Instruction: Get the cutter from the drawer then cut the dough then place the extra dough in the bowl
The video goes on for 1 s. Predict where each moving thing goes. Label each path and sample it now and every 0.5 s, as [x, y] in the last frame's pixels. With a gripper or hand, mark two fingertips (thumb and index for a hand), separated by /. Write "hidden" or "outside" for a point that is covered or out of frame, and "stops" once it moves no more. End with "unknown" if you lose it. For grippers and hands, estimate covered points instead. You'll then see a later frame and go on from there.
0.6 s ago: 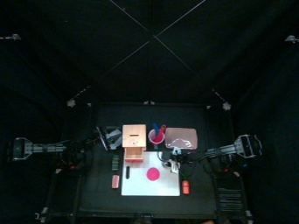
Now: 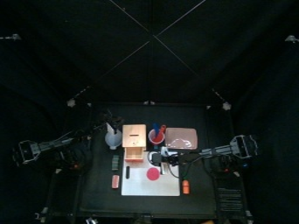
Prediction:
left gripper: [114, 134]/[116, 131] [124, 130]/[127, 127] [129, 127]/[132, 125]
right gripper: [161, 170]/[162, 159] [152, 179]/[151, 166] [146, 181]/[145, 168]
hand on the left: outside [97, 222]/[99, 217] [100, 222]/[106, 212]

